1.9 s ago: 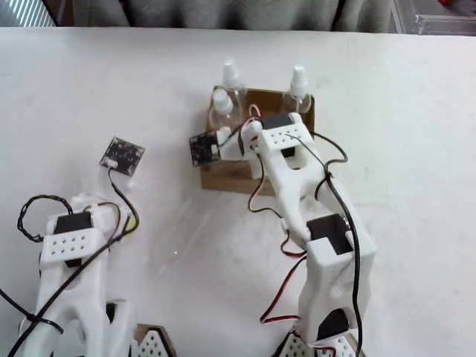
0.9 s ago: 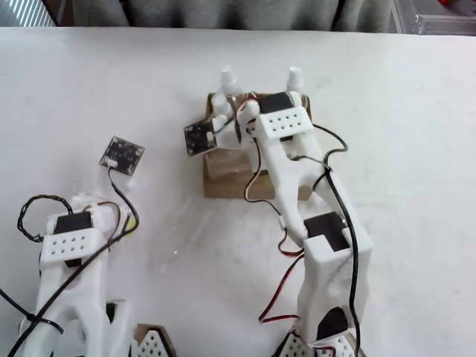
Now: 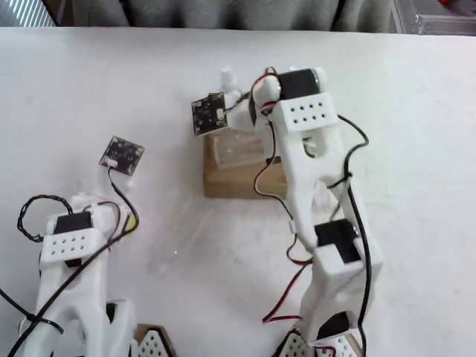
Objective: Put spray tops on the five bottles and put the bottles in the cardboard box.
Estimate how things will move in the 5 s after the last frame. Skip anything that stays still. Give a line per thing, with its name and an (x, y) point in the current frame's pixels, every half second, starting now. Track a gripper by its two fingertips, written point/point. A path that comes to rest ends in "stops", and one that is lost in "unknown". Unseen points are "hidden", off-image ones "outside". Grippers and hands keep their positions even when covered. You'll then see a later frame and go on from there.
clear plastic bottle: (255, 147) (301, 195) (347, 244) (350, 245) (358, 228) stops
left gripper: (116, 222)/(128, 226) (116, 222)/(128, 226) (116, 222)/(128, 226) (116, 223)/(128, 227) (117, 224)/(129, 228) (71, 232)/(82, 231) (24, 239)/(35, 234) (6, 242)/(16, 235) (7, 243)/(17, 236) (7, 243)/(18, 236) (12, 241)/(23, 234)
right gripper: (263, 160)/(258, 131) (300, 209)/(299, 180) (338, 257)/(340, 229) (346, 257)/(354, 230) (353, 239)/(367, 215) (312, 248)/(315, 218) (271, 256)/(263, 221) (224, 254)/(204, 218) (200, 248)/(177, 219) (192, 246)/(172, 218) (170, 234)/(191, 214)

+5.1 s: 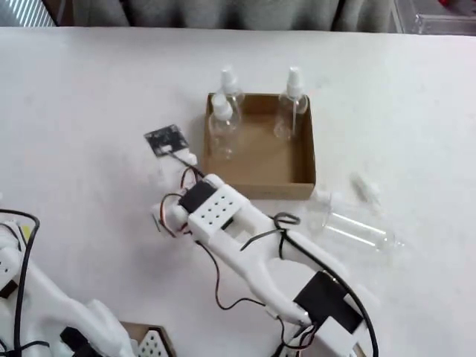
left gripper: (13, 241)/(25, 234) (33, 231)/(45, 225) (73, 221)/(87, 216) (128, 211)/(143, 210) (148, 205)/(170, 205) (144, 202)/(188, 197) (141, 199)/(206, 189) (142, 204)/(200, 193) (144, 209)/(193, 198) (146, 210)/(189, 200) (149, 211)/(185, 202)
right gripper: (164, 231)/(196, 213) (177, 229)/(208, 208) (220, 228)/(250, 208) (291, 235)/(320, 222) (319, 246)/(347, 234) (317, 246)/(346, 235) (316, 247)/(344, 235) stops

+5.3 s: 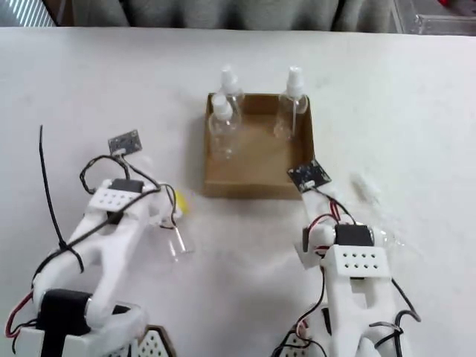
clear plastic bottle: (360, 229) (360, 229) (360, 229) (360, 229) (360, 229) (360, 229) (360, 229) (358, 234) (353, 241) (346, 250) (339, 256)
clear plastic bottle: (171, 222) (177, 219) (174, 222) (169, 223) (160, 229) (152, 224) (144, 217) (144, 217) (148, 212) (158, 199) (177, 176)
white spray top: hidden hidden hidden hidden (332, 200) (332, 200) (332, 200) (332, 200) (332, 200) hidden (338, 112)
left gripper: (151, 211)/(183, 204) (151, 204)/(190, 196) (151, 207)/(185, 199) (150, 208)/(180, 203) (146, 210)/(176, 212) (137, 206)/(168, 207) (127, 199)/(158, 199) (127, 199)/(158, 199) (131, 195)/(163, 195) (142, 184)/(175, 187) (162, 157)/(200, 166)
right gripper: (315, 250)/(343, 238) (315, 250)/(343, 238) (315, 250)/(343, 238) (321, 245)/(349, 235) (351, 221)/(380, 218) (348, 211)/(370, 199) (336, 205)/(348, 179) (333, 206)/(342, 187) (337, 197)/(346, 184) (350, 172)/(364, 166) (332, 117)/(353, 114)

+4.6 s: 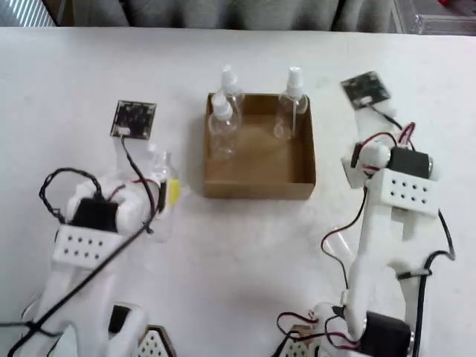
clear plastic bottle: (160, 196) (181, 171) (190, 183) (189, 188) stops
white spray top: hidden (338, 112) (283, 65) (218, 71) (200, 61) (196, 72) (192, 96) (186, 131) (188, 142) (192, 147) (192, 147)
left gripper: (144, 182)/(178, 185) (167, 151)/(206, 161) (176, 162)/(213, 176) (173, 166)/(212, 180) stops
right gripper: (353, 167)/(367, 162) (327, 104)/(349, 102) (268, 43)/(300, 48) (194, 52)/(236, 47) (176, 40)/(214, 35) (174, 53)/(207, 49) (172, 81)/(203, 75) (166, 119)/(194, 112) (177, 140)/(219, 124) (191, 157)/(252, 131) (233, 135)/(244, 133)

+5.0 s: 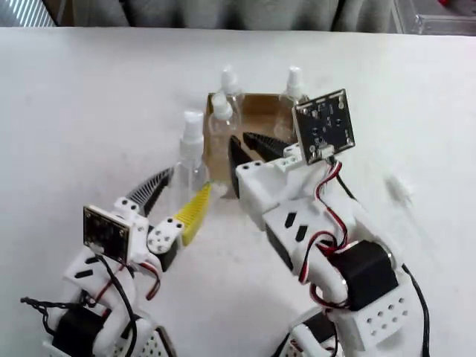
clear plastic bottle: (189, 190) (189, 190) (189, 189) (189, 188) (190, 191) (189, 187) (186, 161) (184, 135) (185, 114) (188, 124) (192, 138)
white spray top: (192, 147) (191, 147) (190, 147) (190, 147) (190, 151) (191, 147) (184, 117) (178, 86) (176, 61) (177, 72) (180, 91)
left gripper: (173, 167)/(210, 183) (173, 167)/(210, 183) (173, 166)/(210, 181) (173, 165)/(210, 180) (176, 167)/(213, 185) (173, 165)/(211, 179) (168, 137)/(208, 149) (162, 109)/(204, 118) (161, 84)/(206, 93) (164, 93)/(210, 105) (168, 109)/(214, 123)
right gripper: (233, 135)/(244, 133) (213, 120)/(222, 118) (199, 93)/(208, 91) (189, 72)/(198, 70) (181, 111)/(190, 108) (195, 86)/(205, 83) (212, 133)/(221, 130) (229, 181)/(237, 177) (196, 195)/(203, 190) (182, 193)/(190, 186) (183, 192)/(190, 182)

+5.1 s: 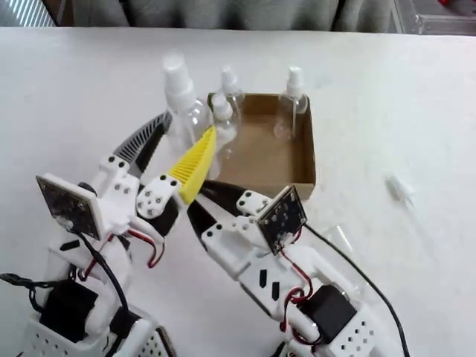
clear plastic bottle: (193, 139) (198, 140) (202, 140) (207, 148) (213, 146) (217, 149) (219, 154) (220, 158) (221, 160) (223, 164) (223, 166)
white spray top: (181, 95) (188, 99) (195, 102) (201, 112) (209, 109) (215, 116) (216, 122) (218, 127) (220, 133) (222, 142) (222, 145)
left gripper: (170, 112)/(215, 126) (176, 114)/(218, 126) (183, 117)/(221, 126) (190, 123)/(226, 132) (195, 125)/(231, 131) (200, 131)/(235, 136) (203, 136)/(236, 142) (205, 139)/(240, 147) (207, 139)/(246, 151) (207, 140)/(253, 158) (202, 152)/(250, 172)
right gripper: (184, 192)/(192, 182) (227, 195)/(235, 189) (269, 197)/(277, 195) (286, 200)/(295, 199) stops

